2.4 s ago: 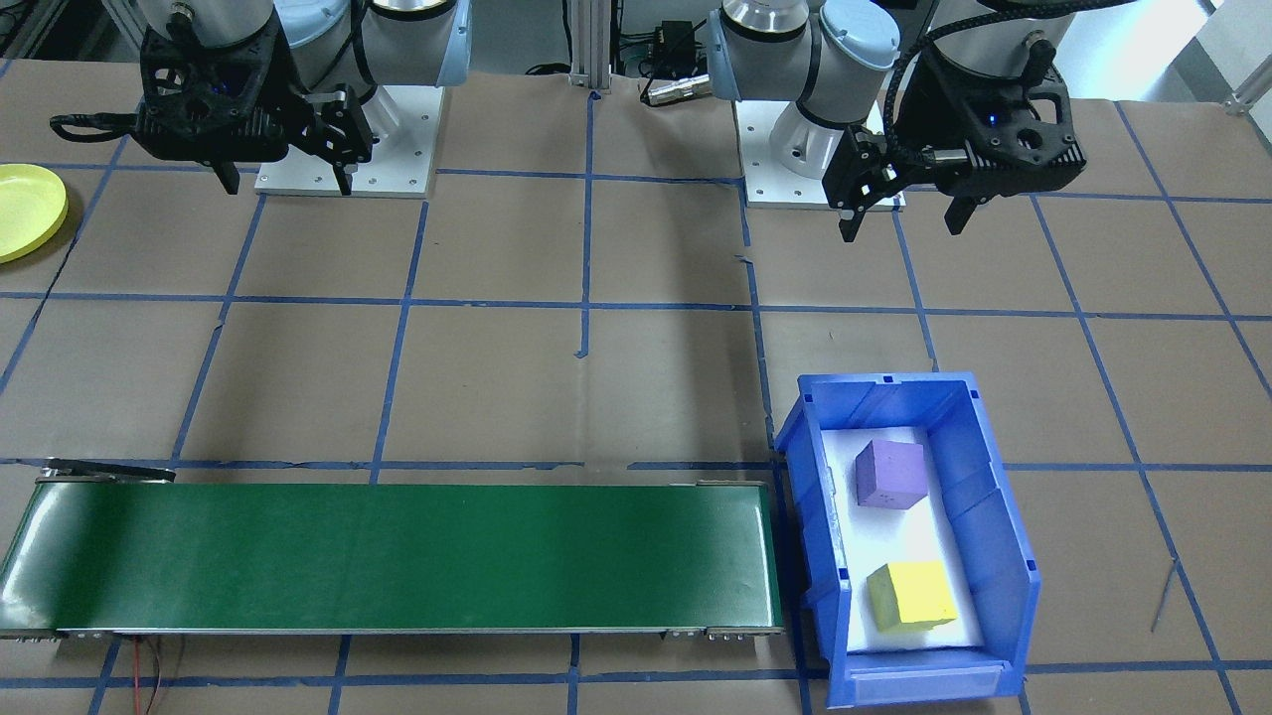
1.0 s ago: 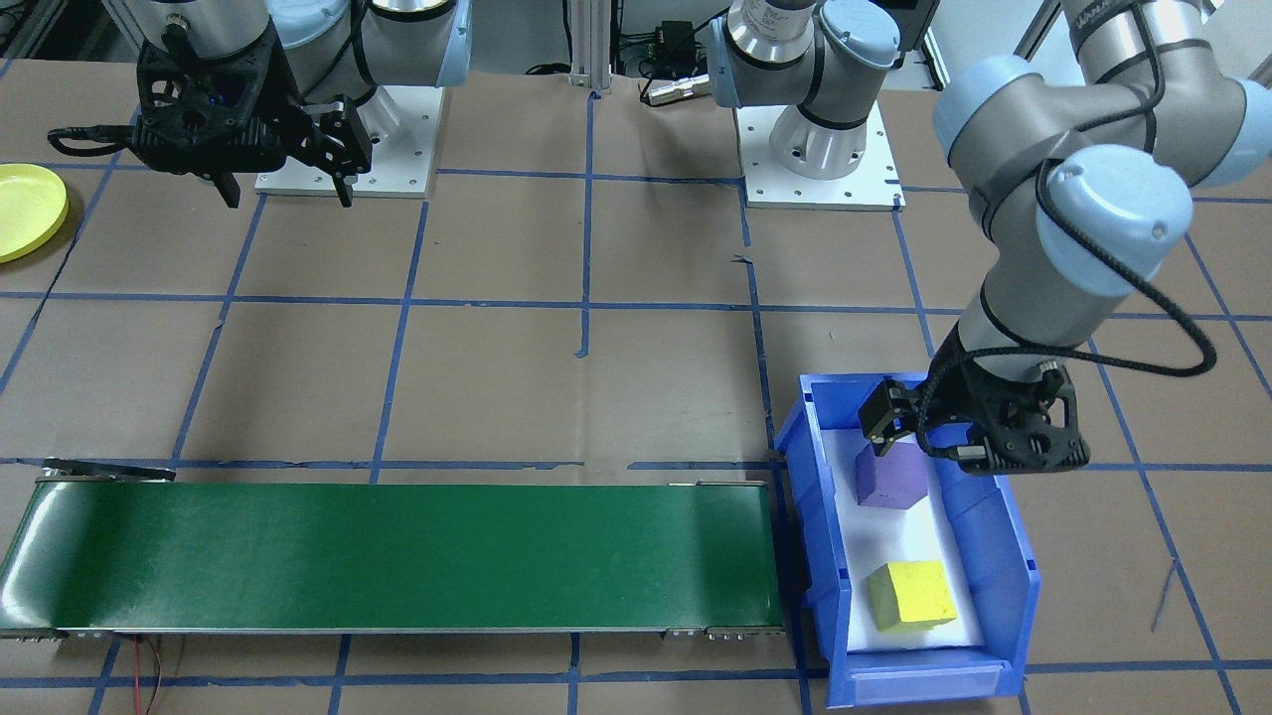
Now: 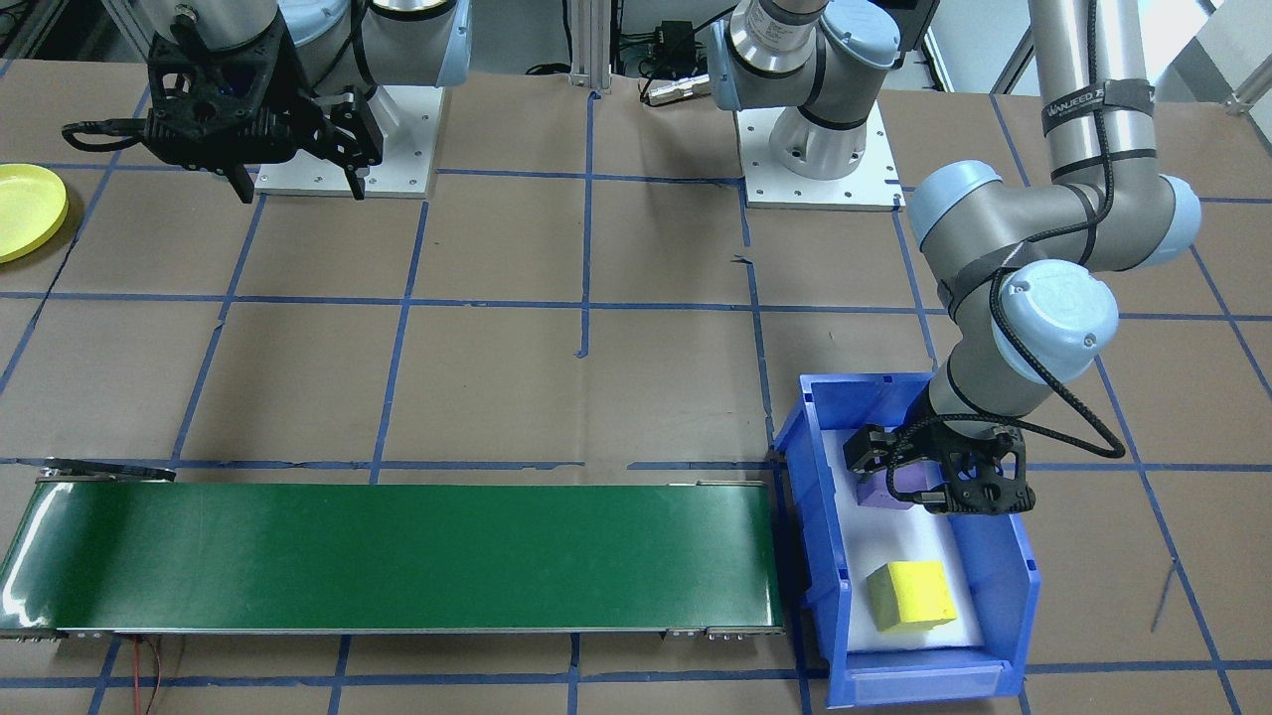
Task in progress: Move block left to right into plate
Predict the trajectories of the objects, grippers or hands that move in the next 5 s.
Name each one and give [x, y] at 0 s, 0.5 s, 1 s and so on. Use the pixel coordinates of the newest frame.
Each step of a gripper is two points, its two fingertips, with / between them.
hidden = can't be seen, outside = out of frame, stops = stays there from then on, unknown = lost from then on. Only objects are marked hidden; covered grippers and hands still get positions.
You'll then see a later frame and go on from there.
purple block: [892, 473] [897, 478] [913, 475] [893, 484] [817, 511] [748, 526] [711, 530] [675, 534] [645, 533] [614, 532] [581, 532]
left gripper: [247, 201]/[360, 197] [259, 207]/[370, 203] [264, 207]/[374, 203] [266, 207]/[376, 203] [266, 209]/[375, 203] [264, 209]/[373, 205] [263, 210]/[372, 206] [262, 210]/[372, 206] [264, 209]/[373, 205] [268, 227]/[377, 222] [279, 276]/[386, 268]
right gripper: [857, 483]/[940, 489] [855, 489]/[933, 490] [886, 489]/[952, 487] [873, 499]/[935, 493] [793, 522]/[860, 515] [721, 535]/[789, 530] [680, 538]/[750, 536] [653, 540]/[726, 540] [743, 533]/[826, 533] [813, 542]/[901, 543] [852, 579]/[936, 581]

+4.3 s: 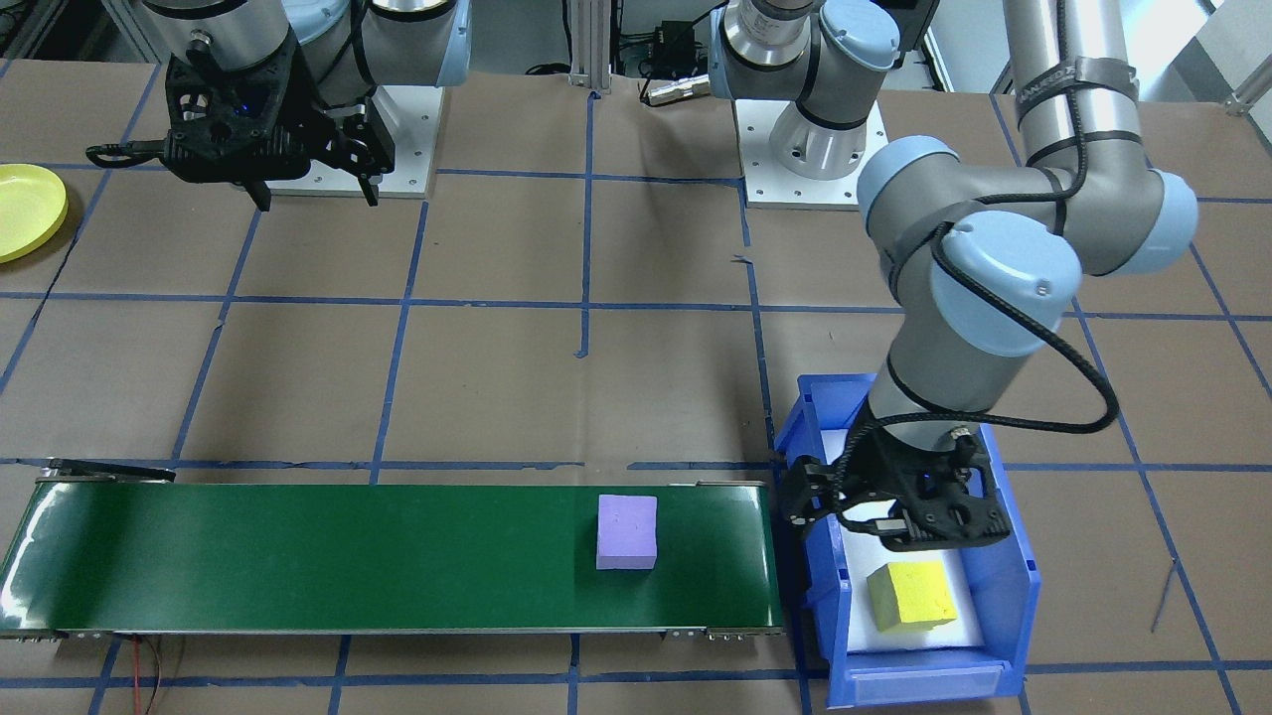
purple block: [626, 532] [593, 532] [561, 532] [532, 532] [504, 532] [471, 533] [432, 535] [410, 536] hidden hidden hidden
yellow block: [910, 596] [910, 596] [910, 596] [921, 578] [932, 559] [883, 549] [746, 551] [695, 547] [671, 546] [643, 546] [616, 546]
left gripper: [264, 209]/[374, 205] [275, 258]/[383, 251] [286, 307]/[391, 297] [313, 397]/[415, 387] [341, 488]/[439, 478] [362, 541]/[454, 531] [374, 537]/[456, 529] [368, 536]/[449, 528] outside outside outside
right gripper: [799, 528]/[888, 528] [837, 565]/[923, 567] [876, 601]/[957, 605] [889, 581]/[969, 581] [901, 559]/[979, 555] [853, 547]/[929, 542] [713, 549]/[787, 547] [660, 549]/[734, 548] [689, 517]/[770, 514] [727, 478]/[817, 472] [765, 439]/[864, 430]

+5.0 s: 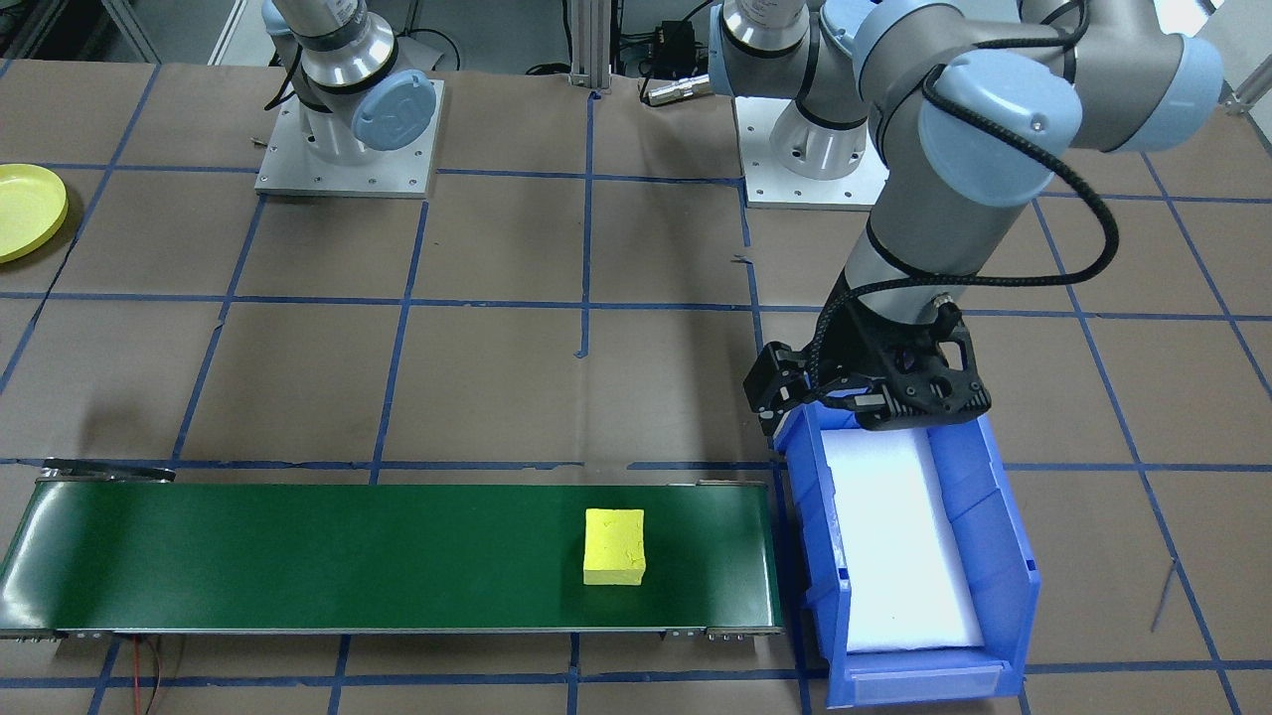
yellow block: [614, 546] [583, 546] [552, 546] [521, 546] [489, 546] [457, 546] [426, 546] [399, 546] [371, 546] [332, 548] [302, 550]
left gripper: outside outside outside outside outside outside [159, 492]/[250, 488] [206, 511]/[297, 510] [254, 531]/[344, 531] [260, 540]/[347, 541] [262, 546]/[348, 548]
right gripper: [767, 437]/[867, 427] [795, 391]/[897, 379] [822, 345]/[927, 330] [830, 324]/[936, 310] [831, 309]/[938, 297] [834, 289]/[941, 280] [837, 273]/[944, 267] [838, 268]/[945, 263] stops

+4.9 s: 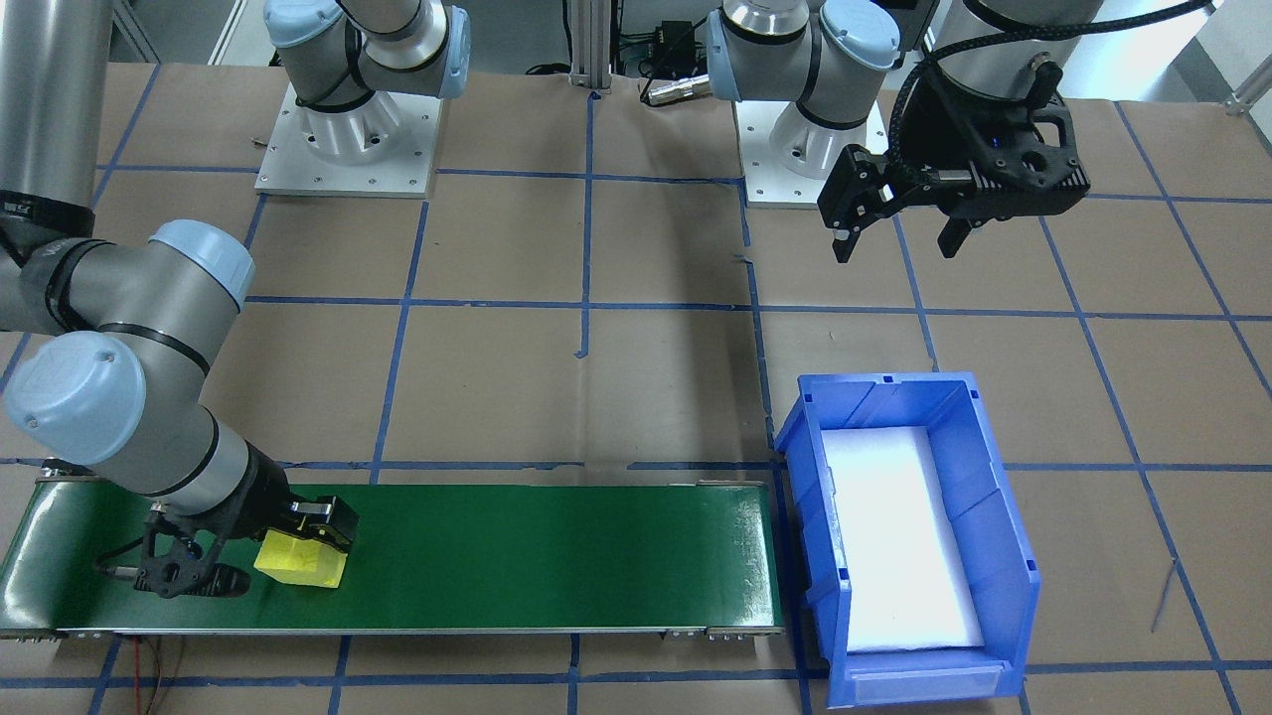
yellow block: [302, 550] hidden hidden hidden hidden hidden [12, 207] hidden hidden [12, 207] [12, 207]
left gripper: [262, 546]/[348, 548] outside outside outside outside outside outside outside [137, 272]/[247, 272] [230, 252]/[338, 254] [268, 251]/[376, 254]

